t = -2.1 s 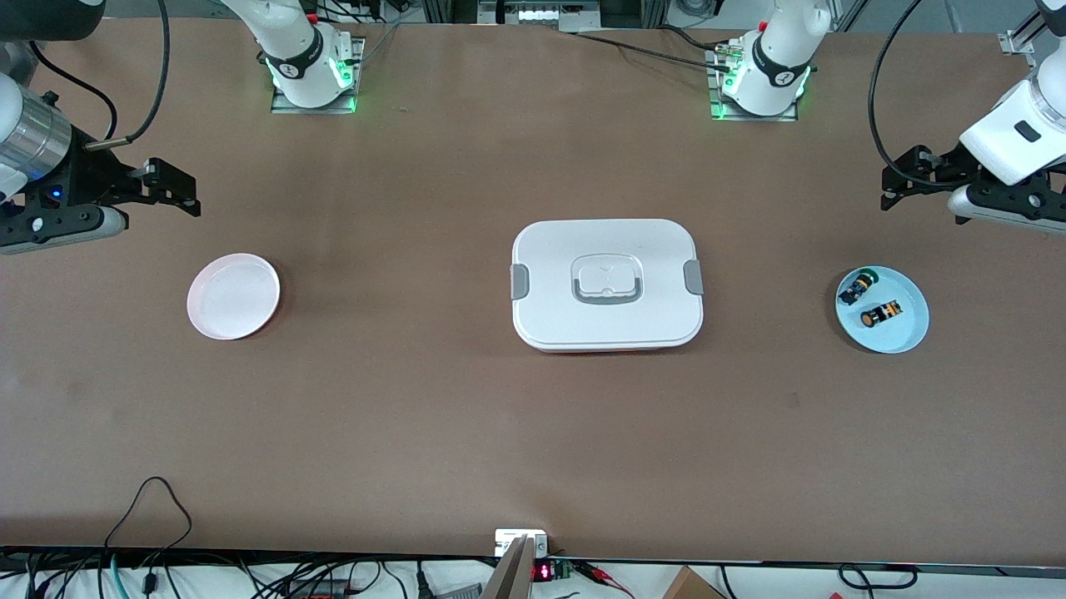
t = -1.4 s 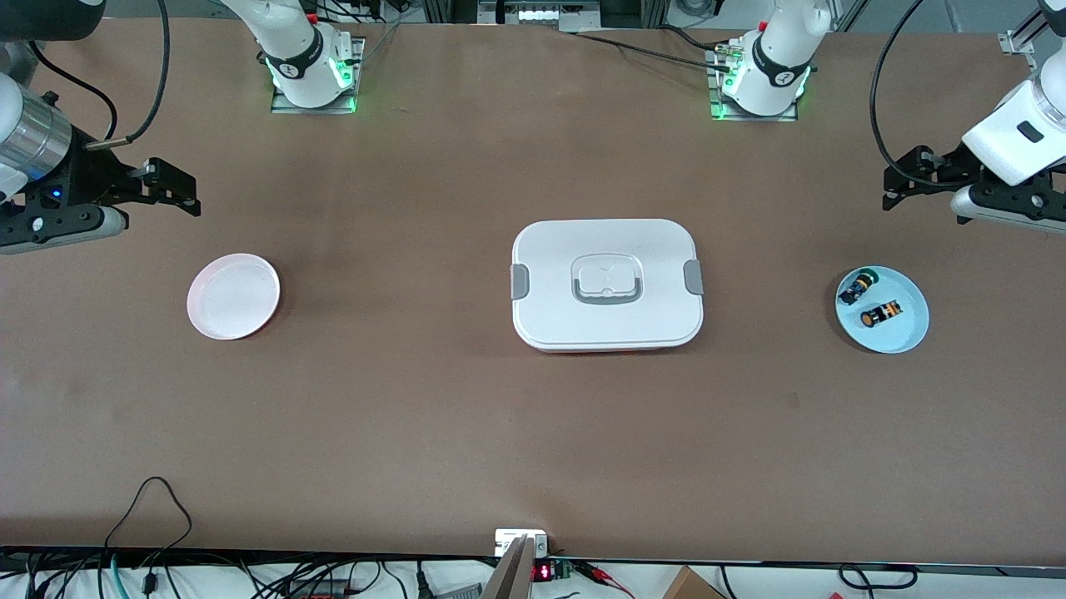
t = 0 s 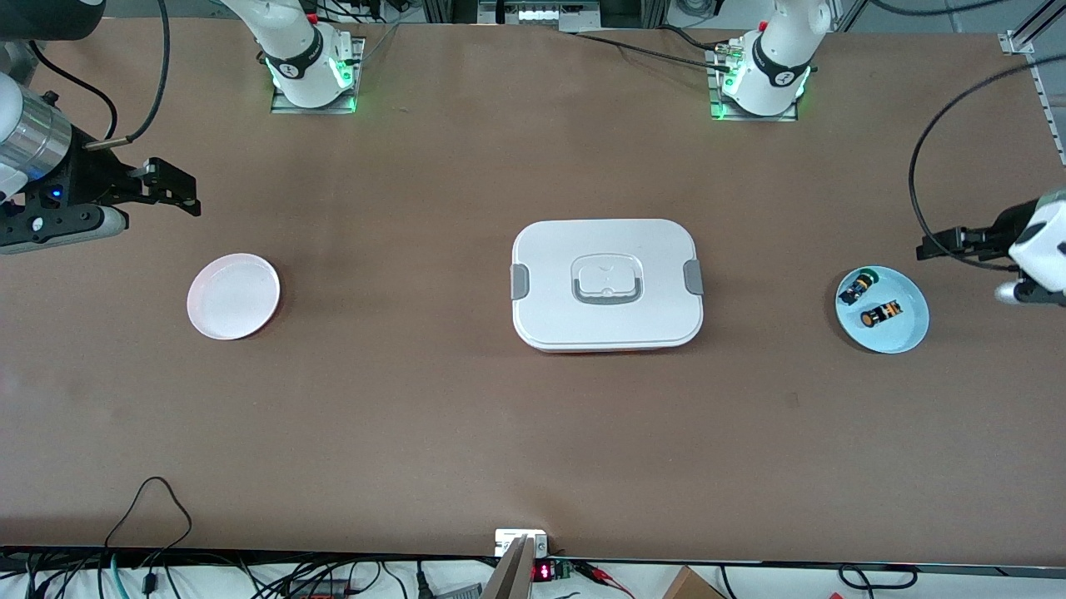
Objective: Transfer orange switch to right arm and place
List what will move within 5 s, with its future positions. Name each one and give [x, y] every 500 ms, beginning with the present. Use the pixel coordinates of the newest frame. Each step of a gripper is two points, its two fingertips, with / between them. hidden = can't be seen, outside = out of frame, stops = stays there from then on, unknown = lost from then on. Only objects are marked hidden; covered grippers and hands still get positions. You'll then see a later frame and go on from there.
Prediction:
orange switch: [881, 313] [881, 313] [881, 313] [881, 313] [881, 313] [881, 313] [881, 313] [885, 311] [889, 308] [863, 300] [762, 285]
robot's left gripper: [919, 254]/[976, 255] [904, 305]/[952, 299] [903, 335]/[947, 316] [880, 334]/[920, 317] [865, 329]/[903, 313] [870, 327]/[909, 311] [866, 321]/[904, 305] [865, 323]/[894, 311] [884, 323]/[914, 311] [859, 305]/[899, 300] [750, 280]/[781, 295]
robot's right gripper: [126, 220]/[192, 208] [126, 220]/[192, 208] [125, 220]/[192, 209] [125, 226]/[192, 215] [150, 251]/[211, 240] [152, 251]/[213, 241] [153, 251]/[214, 240] [189, 245]/[248, 225] [220, 250]/[265, 212] [267, 254]/[295, 210] [335, 259]/[340, 229]

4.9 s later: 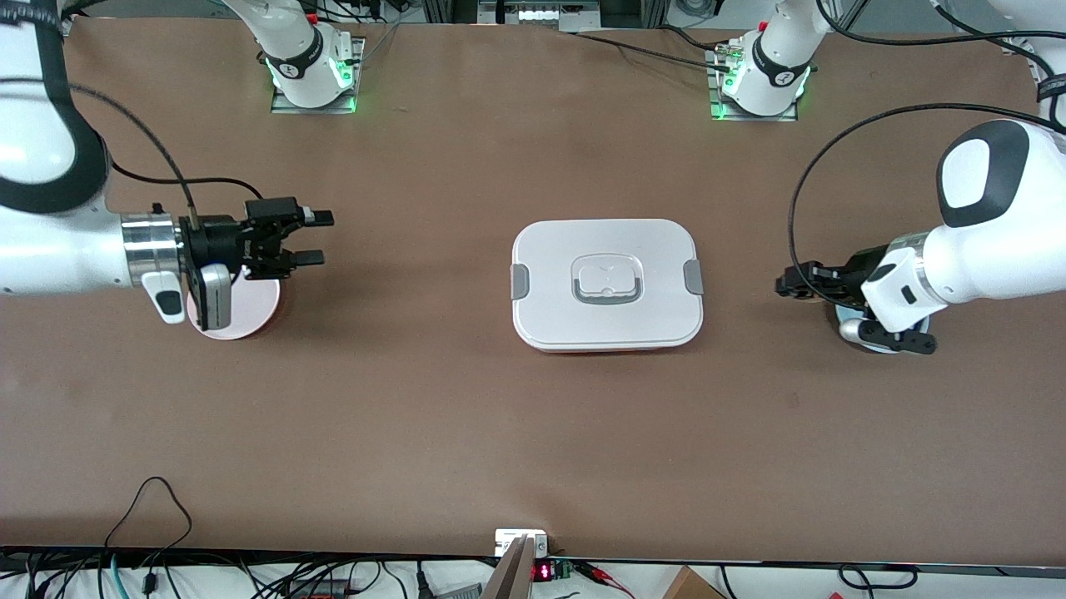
orange switch: [789, 285] [693, 287] [608, 273] [542, 249] [533, 245] stops
robot's left gripper: [778, 287]/[812, 295] [668, 274]/[690, 306] [579, 239]/[587, 288] [529, 223]/[534, 273] [522, 219]/[526, 270] [525, 230]/[532, 280] [514, 230]/[523, 280] stops
robot's right gripper: [320, 254]/[330, 218] [374, 266]/[375, 250] [456, 272]/[457, 274] [513, 265]/[512, 280] [525, 257]/[523, 276] [539, 247]/[539, 262] [554, 242]/[558, 254] [526, 258]/[524, 271] [529, 236]/[529, 245] stops

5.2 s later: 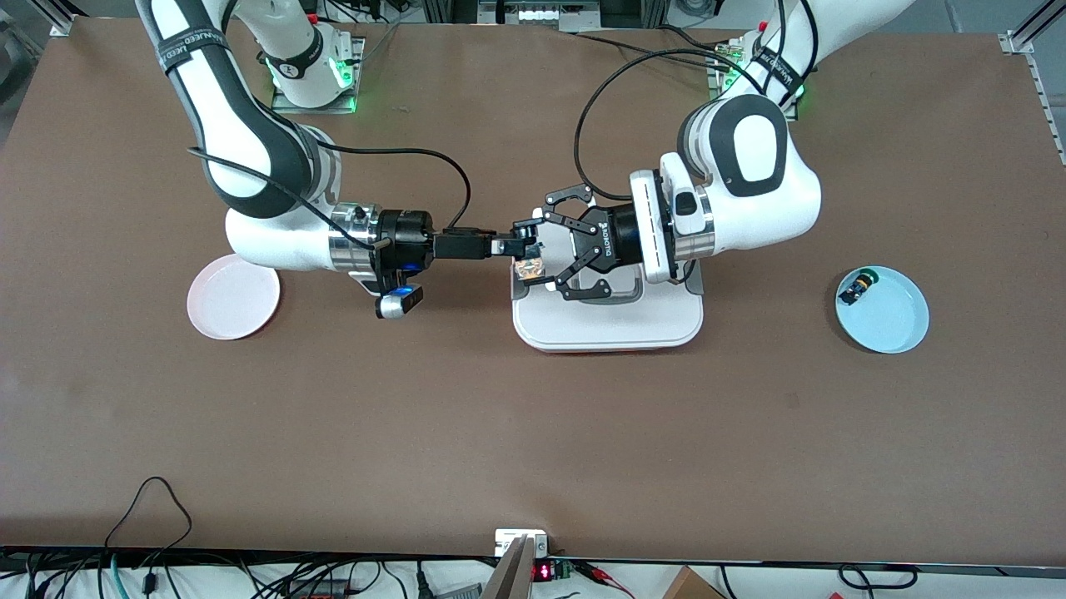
orange switch: [528, 251] [528, 251] [527, 251] [523, 253] [491, 253] [430, 249] [365, 250] [296, 259] [249, 265] [231, 272] [236, 289]
robot's left gripper: [514, 230]/[523, 280] [514, 230]/[523, 281] [513, 230]/[523, 280] [516, 215]/[528, 284] [520, 209]/[532, 280] [577, 209]/[582, 280] [619, 194]/[628, 256] [706, 192]/[737, 240] [794, 196]/[850, 228] [864, 230]/[935, 249] [887, 210]/[962, 221]
robot's right gripper: [524, 241]/[524, 246] [527, 241]/[526, 245] [527, 242]/[527, 244] [527, 242]/[527, 244] [499, 244]/[497, 246] [431, 241]/[431, 239] [357, 237]/[365, 230] [271, 250]/[288, 240] [231, 255]/[251, 249] [211, 263]/[230, 259] [223, 288]/[240, 284]

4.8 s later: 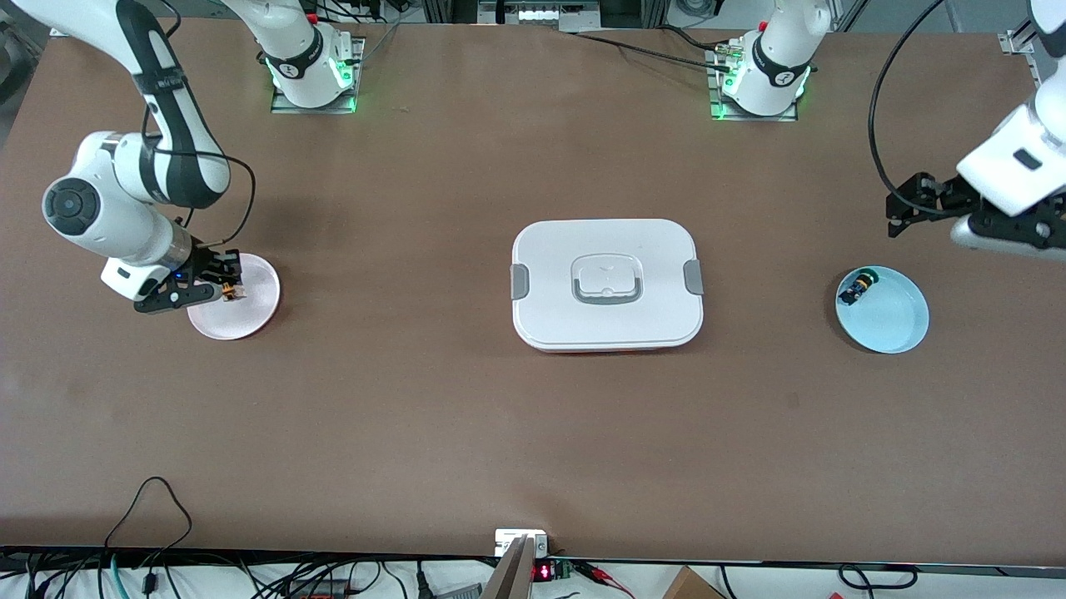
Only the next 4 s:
robot's left gripper: [890, 232]/[965, 244] [876, 197]/[949, 206] stops
robot's right gripper: [214, 277]/[232, 273] [230, 290]/[247, 287] [192, 287]/[233, 280] [128, 234]/[191, 225] [131, 197]/[192, 184] [124, 195]/[186, 183] stops

